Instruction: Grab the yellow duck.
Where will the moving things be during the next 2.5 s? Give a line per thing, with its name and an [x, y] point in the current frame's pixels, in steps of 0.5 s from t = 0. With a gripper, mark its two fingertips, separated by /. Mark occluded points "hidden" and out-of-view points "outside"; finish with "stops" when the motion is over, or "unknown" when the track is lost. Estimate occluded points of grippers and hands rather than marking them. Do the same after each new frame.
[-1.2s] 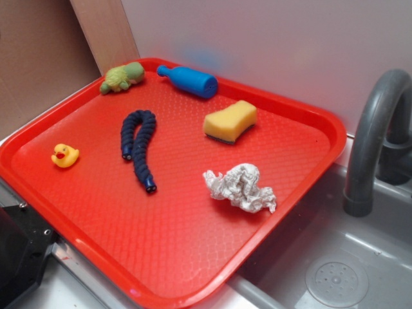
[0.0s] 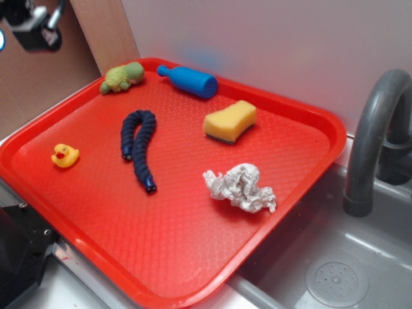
yellow rubber duck: [65, 156] [65, 156] [65, 156] [68, 156] [65, 156] [77, 126]
robot's right gripper: outside/[43, 45] [7, 85]/[52, 89] [28, 125]/[72, 129] [54, 146]/[93, 150] [61, 149]/[82, 151] [81, 113]/[97, 124]

